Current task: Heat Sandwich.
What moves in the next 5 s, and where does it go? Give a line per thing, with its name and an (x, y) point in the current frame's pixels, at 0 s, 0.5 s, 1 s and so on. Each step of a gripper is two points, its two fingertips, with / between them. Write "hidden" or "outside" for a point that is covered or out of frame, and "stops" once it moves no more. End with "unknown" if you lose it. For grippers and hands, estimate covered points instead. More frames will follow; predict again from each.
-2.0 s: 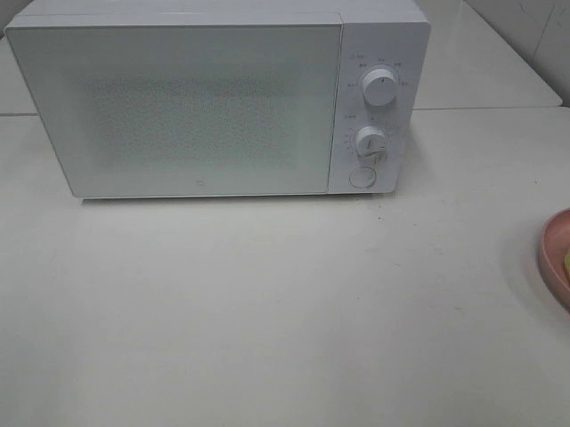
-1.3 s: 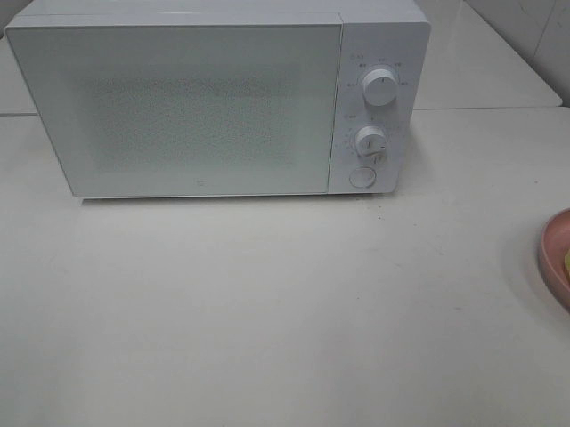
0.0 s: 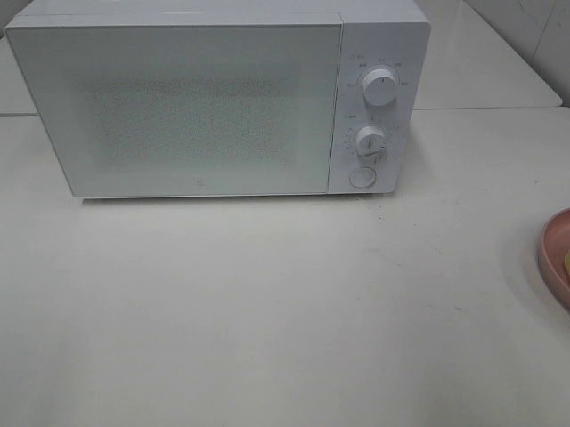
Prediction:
black robot gripper: outside outside (543, 68)/(568, 71) (530, 83)/(568, 84) (474, 137)/(550, 136) (421, 166)/(504, 165) (402, 169)/(486, 171) (398, 163)/(469, 187) (411, 161)/(435, 213) (414, 184)/(417, 213) (400, 199)/(401, 206)

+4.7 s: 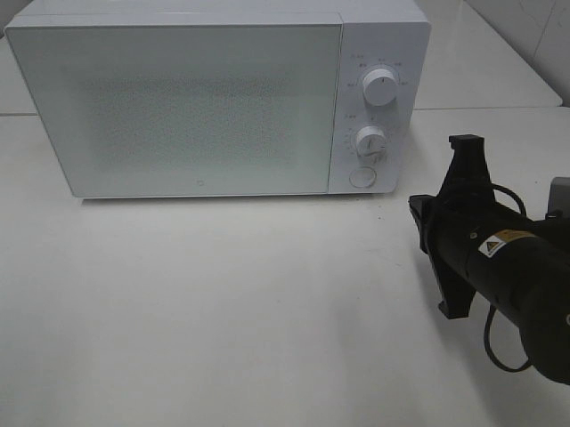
white microwave door: (189, 110) (189, 110) (189, 110) (189, 110) (189, 110) (189, 110) (169, 141) (140, 179) (99, 207) (94, 212) (94, 212)
black robot gripper: (413, 199)/(414, 206) (392, 198)/(393, 205) (370, 198)/(371, 204) (364, 185)/(365, 192) (361, 177)/(362, 182) (360, 174)/(361, 179) (359, 173)/(360, 178) (358, 173)/(359, 178) (358, 173)/(359, 178) (358, 174)/(359, 179) (356, 184)/(359, 189)

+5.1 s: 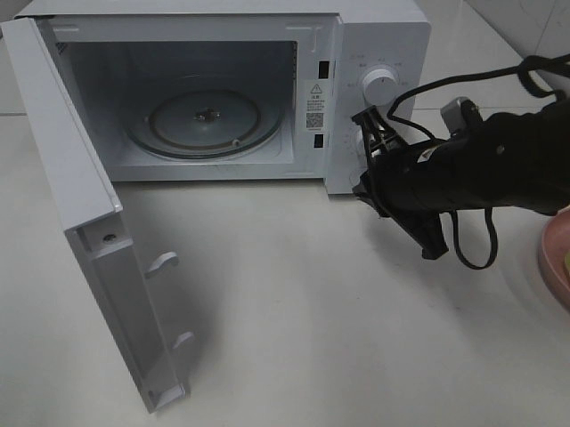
black robot gripper: (355, 188)/(359, 192) (372, 221)/(378, 225) (429, 257)/(446, 254) (486, 258)/(527, 246) (508, 254)/(561, 236) (517, 270)/(567, 249) (509, 291)/(563, 268) (505, 301)/(559, 278) (528, 297)/(555, 283) (546, 295)/(556, 286) (554, 296)/(563, 288)

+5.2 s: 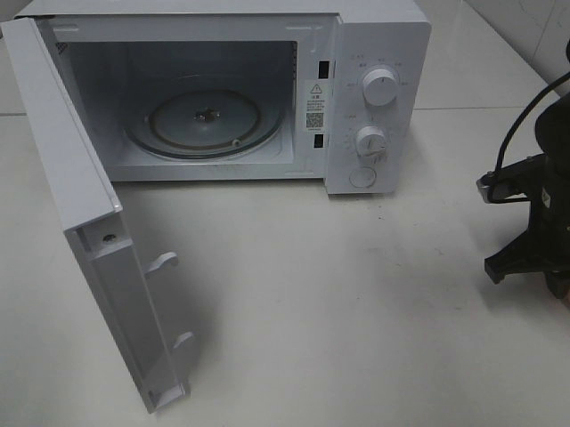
pink plate with sandwich: (568, 262) hidden hidden (561, 235) (542, 236) (505, 240) (464, 244) (423, 243) (384, 242) (345, 242) (323, 229)
black robot gripper: (558, 297)/(566, 288) (561, 285)/(568, 277) (560, 282)/(567, 273) (558, 276)/(563, 265) (545, 278)/(550, 266) (521, 286)/(524, 272) (494, 292)/(497, 276) (471, 292)/(474, 275) (445, 284)/(449, 267) (419, 277)/(424, 261) (400, 262)/(406, 246)

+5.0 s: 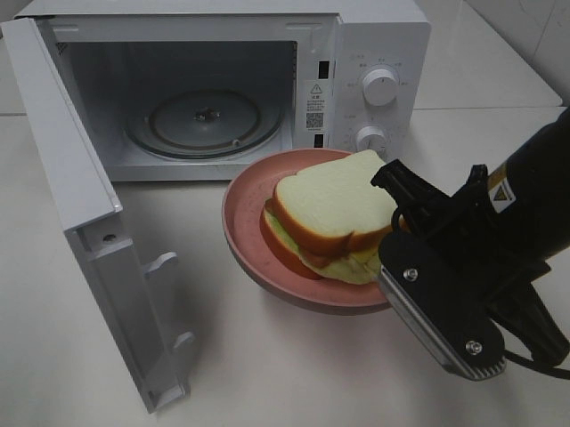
pink plate with sandwich: (322, 229) (277, 205) (243, 183) (210, 158) (185, 147) (178, 137) (185, 128) (200, 117) (212, 117) (215, 117) (218, 118)
black robot gripper: (399, 262)/(404, 246) (349, 233)/(354, 218) (306, 206)/(310, 191) (266, 179)/(269, 165) (235, 165)/(238, 151) (221, 153)/(223, 141) (218, 146)/(220, 135) (224, 141)/(226, 130) (232, 143)/(232, 131) (233, 147)/(233, 125) (233, 151)/(233, 120)

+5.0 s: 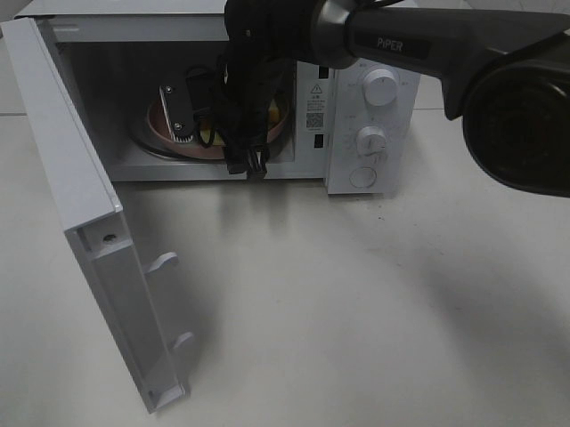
black robot gripper: (233, 151)/(233, 120) (233, 154)/(233, 115) (233, 158)/(233, 110) (250, 175)/(248, 120) (270, 196)/(267, 135) (305, 220)/(305, 153) (355, 256)/(366, 180) (422, 296)/(448, 223) (479, 326)/(517, 262) outside outside

